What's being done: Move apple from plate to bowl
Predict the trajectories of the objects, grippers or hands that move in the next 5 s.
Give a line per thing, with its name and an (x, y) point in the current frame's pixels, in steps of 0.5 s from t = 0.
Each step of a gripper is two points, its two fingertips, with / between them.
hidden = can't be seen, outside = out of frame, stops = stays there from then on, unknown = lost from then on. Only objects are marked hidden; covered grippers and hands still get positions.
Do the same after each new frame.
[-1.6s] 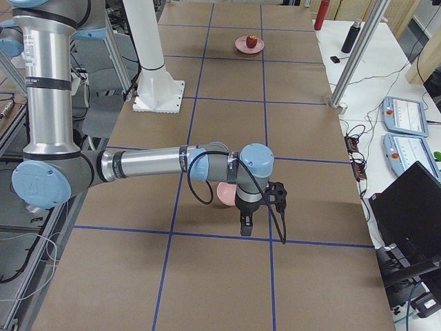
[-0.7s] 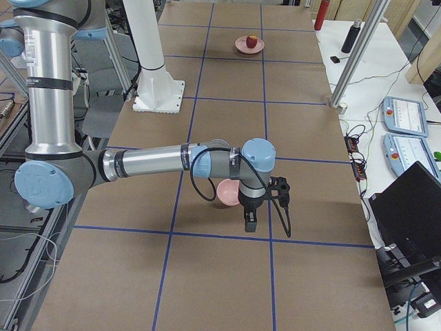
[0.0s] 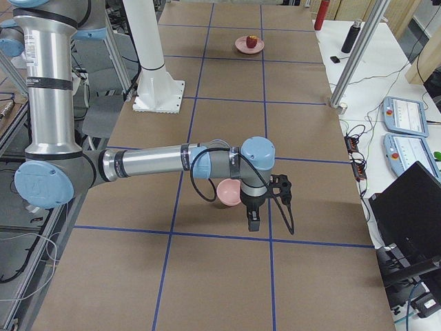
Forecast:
pink bowl: (231, 192) (231, 192) (231, 192) (231, 192) (231, 192) (231, 191) (232, 185) (234, 170) (237, 141) (240, 112) (241, 94)
robot's right gripper: (251, 203)/(254, 226) (249, 200)/(254, 223) (242, 194)/(244, 215) (229, 190)/(230, 209) (226, 195)/(227, 213) (229, 198)/(230, 209) (231, 201)/(231, 201) (238, 179)/(238, 179) (248, 139)/(248, 140) (244, 110)/(243, 110) (237, 100)/(237, 101)

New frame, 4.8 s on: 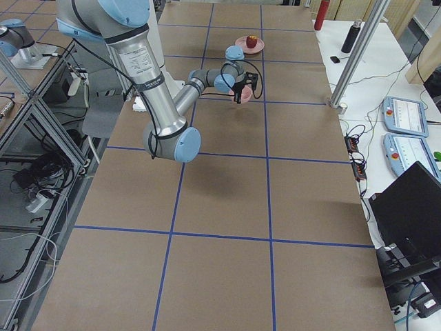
robot's left gripper: outside outside outside outside outside outside/(257, 2) (257, 11)/(256, 16) (255, 25)/(255, 32) (258, 35)/(257, 41) (257, 37)/(256, 44) (256, 38)/(254, 45)
robot's right gripper: (239, 103)/(239, 104) (237, 100)/(237, 100) (236, 101)/(236, 102) (236, 101)/(236, 103) (249, 88)/(247, 100) (269, 107)/(270, 121) (270, 155)/(276, 173) (253, 197)/(259, 219) (246, 205)/(252, 228) stops

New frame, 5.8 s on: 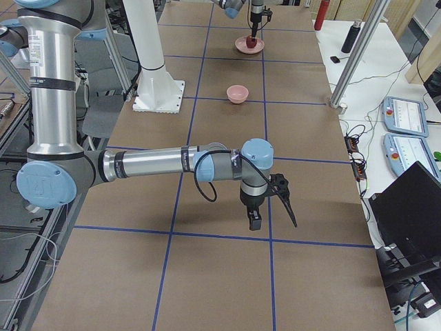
red apple: (252, 42) (252, 42) (252, 42) (252, 42) (252, 41) (246, 48) (241, 56) (236, 65) (240, 78) (240, 86) (237, 90)
robot's left gripper: (256, 38)/(254, 44) (255, 38)/(254, 44) (255, 39)/(253, 46) (254, 40)/(252, 47) (254, 41)/(252, 47) (252, 33)/(250, 38) (244, 42)/(243, 48) (236, 63)/(236, 70) (243, 78)/(243, 86) (240, 85)/(239, 93) (238, 86)/(237, 95)
robot's right gripper: (247, 205)/(252, 228) (247, 206)/(252, 229) (246, 207)/(252, 230) (246, 208)/(251, 231) (246, 208)/(251, 231) (246, 208)/(251, 231) (246, 210)/(250, 232) (239, 215)/(243, 239) (236, 219)/(239, 242) stops

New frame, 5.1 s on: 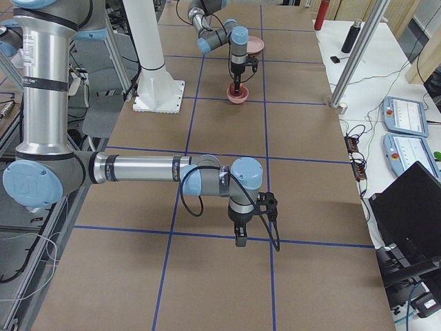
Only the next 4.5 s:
robot's left gripper: (238, 87)/(237, 95) (239, 89)/(238, 97) (239, 89)/(238, 98) (242, 83)/(241, 92) (252, 59)/(250, 67) (264, 29)/(260, 36) (261, 7)/(256, 13) outside/(251, 1) stops

